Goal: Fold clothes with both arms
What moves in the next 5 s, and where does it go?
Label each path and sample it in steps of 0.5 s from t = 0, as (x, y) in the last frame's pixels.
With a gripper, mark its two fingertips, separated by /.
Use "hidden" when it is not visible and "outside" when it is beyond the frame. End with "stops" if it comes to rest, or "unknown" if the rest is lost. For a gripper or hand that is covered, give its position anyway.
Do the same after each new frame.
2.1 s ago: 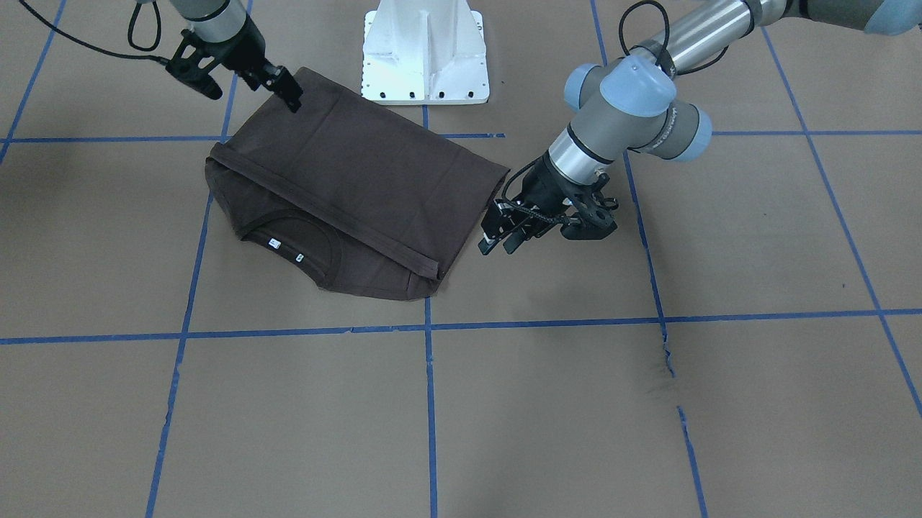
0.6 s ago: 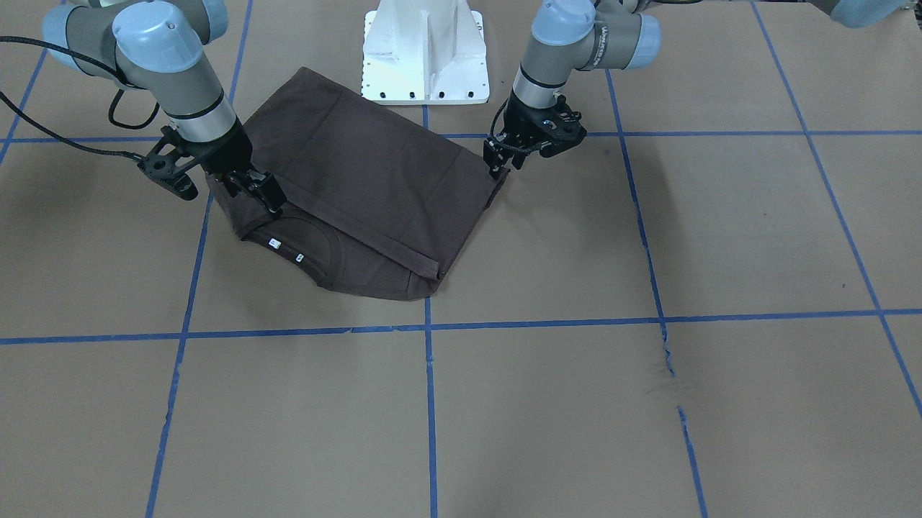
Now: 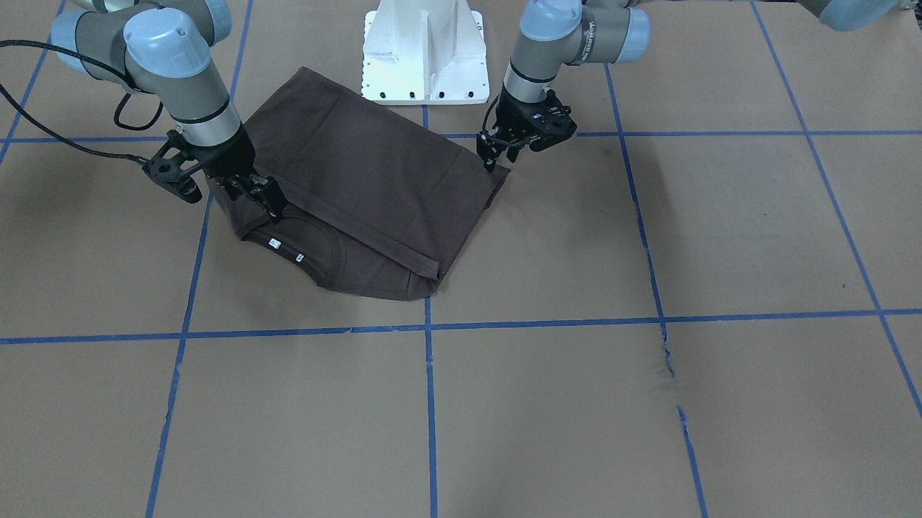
dark brown T-shirt: (353, 191) (353, 191) (353, 192) (353, 192) (360, 203) (381, 232) (402, 261) (412, 283) (420, 303) (425, 318) (425, 318)
robot's left gripper: (509, 163)/(488, 172) (507, 163)/(486, 172) (506, 167)/(489, 174) (504, 174)/(496, 177) (507, 182)/(506, 182) (527, 211)/(526, 211) (533, 308)/(532, 308) (516, 397)/(515, 397) (527, 434)/(521, 437) (580, 402)/(554, 408) (614, 354)/(590, 357)
robot's right gripper: (277, 221)/(239, 200) (279, 221)/(241, 200) (279, 222)/(240, 201) (279, 221)/(241, 199) (279, 221)/(241, 200) (280, 220)/(241, 199) (282, 223)/(243, 202) (293, 223)/(254, 204) (318, 220)/(277, 203) (377, 205)/(332, 194) (405, 182)/(356, 180)

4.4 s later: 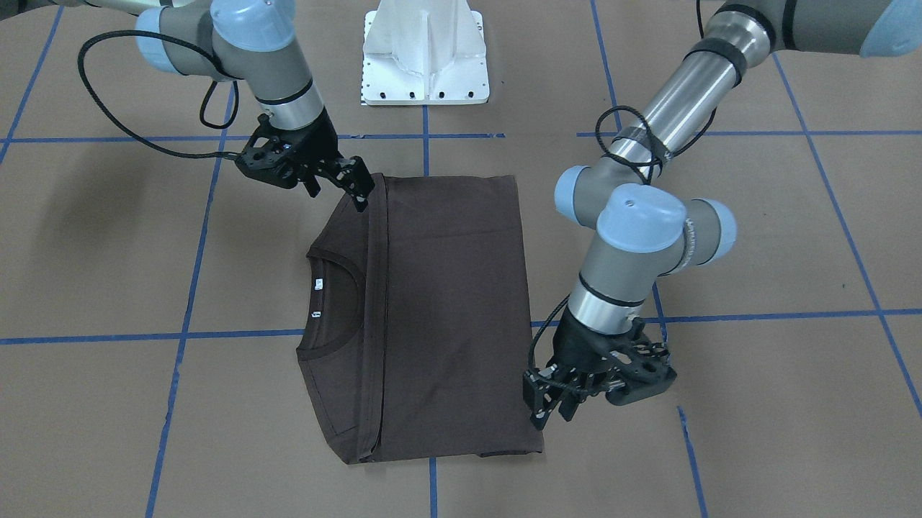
robot's left gripper: (560, 420)/(535, 428) (610, 360)/(585, 363) (620, 350)/(595, 353) (618, 349)/(592, 352) (617, 348)/(592, 351) (615, 347)/(590, 350) (609, 343)/(584, 347) (605, 341)/(580, 345) (602, 341)/(576, 345) (599, 339)/(572, 343) (593, 336)/(567, 340)
robot's right gripper: (360, 210)/(317, 197) (402, 188)/(354, 184) (400, 181)/(353, 179) (389, 182)/(343, 182) (381, 187)/(335, 187) (341, 191)/(293, 192) (340, 194)/(291, 195) (378, 200)/(336, 186) (381, 203)/(352, 185) (379, 200)/(354, 184) (370, 192)/(368, 190)

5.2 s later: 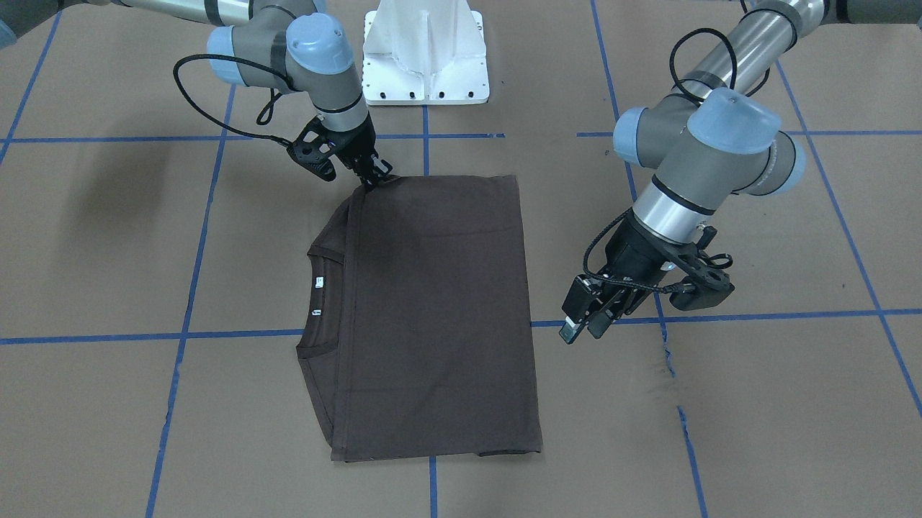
dark brown T-shirt: (425, 318) (423, 312) (420, 307) (418, 301) (418, 300) (418, 300) (417, 287) (415, 267) (414, 248) (413, 239) (412, 239)
robot's left gripper: (592, 335)/(566, 340) (568, 312)/(543, 317) (529, 222)/(508, 224) (508, 181)/(487, 187) (511, 173)/(490, 180) (510, 168)/(490, 175) (508, 166)/(491, 172) (499, 169)/(499, 169) (499, 139)/(498, 139) (492, 85)/(491, 86) (501, 122)/(500, 123)
robot's right gripper: (371, 189)/(370, 187) (371, 182)/(370, 181) (364, 171)/(362, 170) (365, 168)/(364, 167) (366, 166)/(365, 165) (366, 165)/(364, 164) (365, 166)/(363, 165) (364, 165)/(362, 165) (367, 146)/(366, 145) (365, 87)/(363, 86) (355, 132)/(353, 131)

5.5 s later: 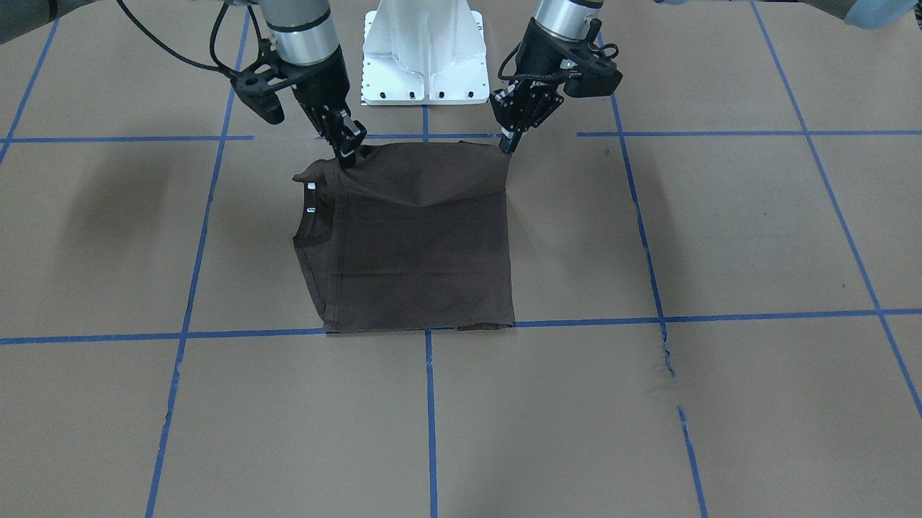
dark brown T-shirt: (411, 239) (411, 256) (412, 273) (412, 282) stops
robot's left gripper: (508, 202)/(507, 202) (543, 328)/(525, 334) (579, 319)/(533, 330) (670, 285)/(617, 277) (834, 266)/(776, 246) outside/(896, 224) outside/(907, 213) outside outside outside/(916, 184) outside/(918, 192)
robot's right gripper: (354, 223)/(353, 221) (360, 354)/(346, 342) (319, 393)/(275, 363) (156, 387)/(100, 372) outside outside outside outside outside stops

